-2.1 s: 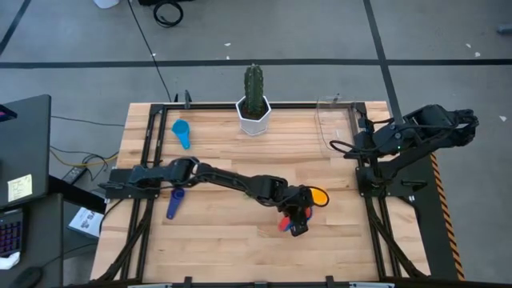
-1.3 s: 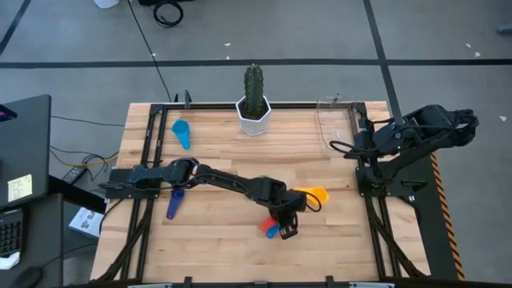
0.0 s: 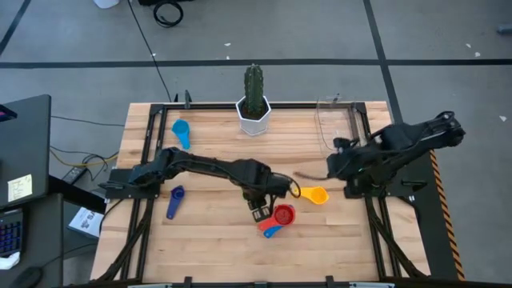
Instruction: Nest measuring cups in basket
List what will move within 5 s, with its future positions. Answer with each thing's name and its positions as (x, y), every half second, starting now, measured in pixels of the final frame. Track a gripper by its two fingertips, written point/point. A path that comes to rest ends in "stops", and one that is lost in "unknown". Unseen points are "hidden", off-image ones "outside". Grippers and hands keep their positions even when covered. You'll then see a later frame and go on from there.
red measuring cup: (278, 217) (278, 217) (282, 223) (284, 224) (285, 225) (285, 225) (286, 226) (287, 230) (282, 222) (280, 219) (279, 217)
large blue measuring cup: (279, 221) (279, 221) (284, 224) (285, 226) (286, 226) (286, 226) (287, 228) (289, 230) (284, 223) (283, 220) (281, 217)
robot's left gripper: (254, 198)/(256, 204) (259, 200)/(261, 206) (265, 217)/(266, 223) (263, 220)/(265, 226) (267, 204)/(268, 209) (267, 199)/(268, 204) (268, 216)/(268, 221) (276, 230)/(276, 234) (267, 223)/(268, 228) (260, 215)/(261, 220) (266, 222)/(268, 227)
robot's right gripper: (329, 177)/(329, 176) (321, 197)/(321, 196) (322, 200)/(322, 200) (324, 199)/(324, 199) (310, 213)/(310, 213) (306, 220)/(306, 220) (302, 228)/(302, 228) (294, 232)/(294, 232) (287, 222)/(287, 222) (285, 214)/(285, 214) (292, 213)/(292, 213)

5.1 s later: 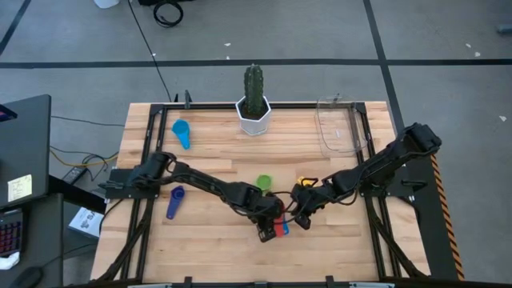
robot's left gripper: (268, 222)/(270, 227) (278, 224)/(281, 229) (271, 223)/(273, 227) (258, 202)/(261, 207) (252, 186)/(255, 191) (251, 185)/(254, 191) (250, 185)/(253, 190) (235, 160)/(239, 164) (210, 138)/(216, 140) (192, 127)/(198, 127) (186, 126)/(191, 126)
robot's right gripper: (291, 214)/(291, 214) (287, 220)/(287, 220) (295, 218)/(295, 218) (304, 199)/(304, 199) (320, 182)/(320, 182) (322, 185)/(322, 185) (322, 183)/(322, 183) (320, 166)/(320, 165) (330, 135)/(330, 135) (344, 122)/(344, 122) (344, 122)/(344, 122)

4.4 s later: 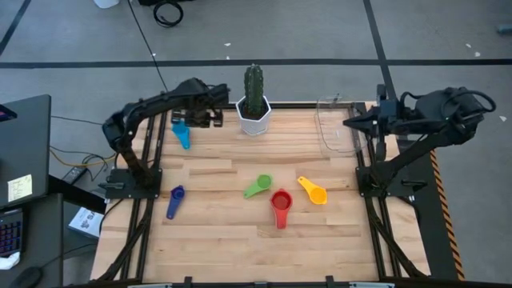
light blue measuring cup: (182, 133) (183, 133) (185, 134) (187, 134) (188, 133) (189, 131) (191, 136) (193, 143) (215, 159) (244, 194) (273, 208)
robot's left gripper: (195, 127)/(201, 127) (186, 127)/(191, 127) (182, 126)/(188, 125) (187, 130)/(191, 129) (193, 123)/(198, 122) (194, 124)/(199, 123) (198, 132)/(202, 131) (200, 141)/(201, 141) (224, 153)/(224, 153) (256, 182)/(257, 182) (287, 199)/(288, 199)
robot's right gripper: (343, 123)/(343, 123) (344, 122)/(344, 122) (345, 121)/(345, 120) (346, 119)/(346, 119) (346, 119)/(346, 119) (346, 119)/(346, 118) (346, 118)/(346, 118) (349, 116)/(349, 116) (355, 113)/(355, 112) (355, 117)/(355, 117) (355, 124)/(355, 123)

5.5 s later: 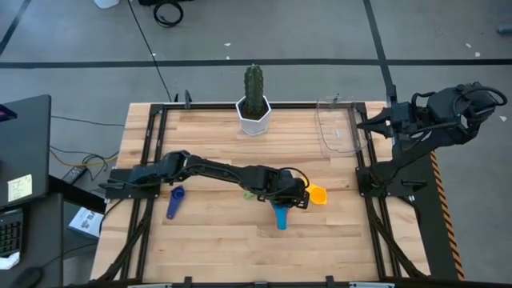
light blue measuring cup: (280, 210) (275, 210) stops
robot's left gripper: (291, 202)/(292, 203) (286, 201)/(287, 201) (279, 203)/(280, 203) (279, 202)/(282, 202) (281, 199)/(284, 199) (276, 195)/(280, 196) (275, 188)/(279, 188) (278, 186)/(281, 187) (265, 223)/(269, 224) (267, 236)/(271, 236) (267, 233)/(270, 233)
robot's right gripper: (355, 127)/(355, 127) (355, 128)/(355, 127) (355, 128)/(355, 127) (355, 128)/(355, 127) (356, 128)/(356, 128) (349, 152)/(349, 151) (344, 155)/(344, 154) (345, 153)/(345, 153) (327, 179)/(327, 178) (305, 197)/(305, 197) (301, 207)/(301, 207)

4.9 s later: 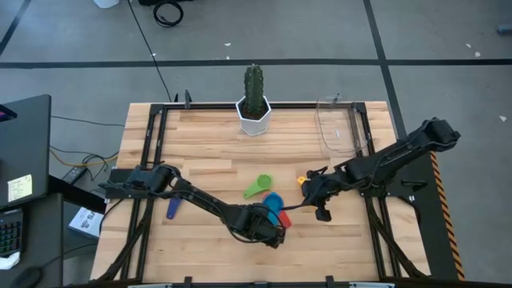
robot's left gripper: (265, 232)/(268, 233) (258, 232)/(261, 233) (262, 226)/(265, 227) (271, 218)/(274, 219) (268, 224)/(272, 225) (235, 227)/(239, 228) (247, 230)/(251, 232) stops
robot's right gripper: (303, 205)/(303, 205) (299, 214)/(299, 214) (294, 216)/(293, 216) (291, 223)/(291, 222) (294, 221)/(294, 221) (293, 204)/(293, 204) (314, 190)/(313, 187) (326, 194)/(323, 189) (311, 191)/(311, 186) (304, 178)/(306, 174) (302, 187)/(302, 187)

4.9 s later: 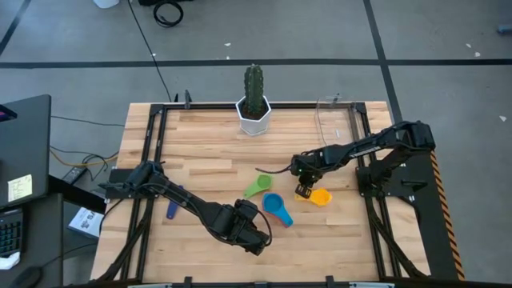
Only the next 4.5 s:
yellow measuring cup: (315, 197) (325, 204) (332, 210) (334, 209) (334, 209) (334, 208) (334, 208) (329, 205) (312, 202) (290, 201)
robot's left gripper: (247, 228)/(250, 230) (246, 227)/(249, 230) (246, 228)/(249, 230) (246, 227)/(249, 230) (236, 224)/(239, 226) (218, 217)/(221, 219) (218, 217)/(221, 219) (218, 217)/(221, 220) (217, 219)/(220, 221) (215, 221)/(218, 223)
robot's right gripper: (301, 183)/(301, 183) (307, 203)/(307, 203) (325, 216)/(325, 216) (332, 202)/(331, 201) (342, 190)/(343, 185) (335, 197)/(336, 192) (333, 200)/(334, 196) (327, 195)/(327, 194) (308, 190)/(308, 189) (279, 190)/(279, 190)

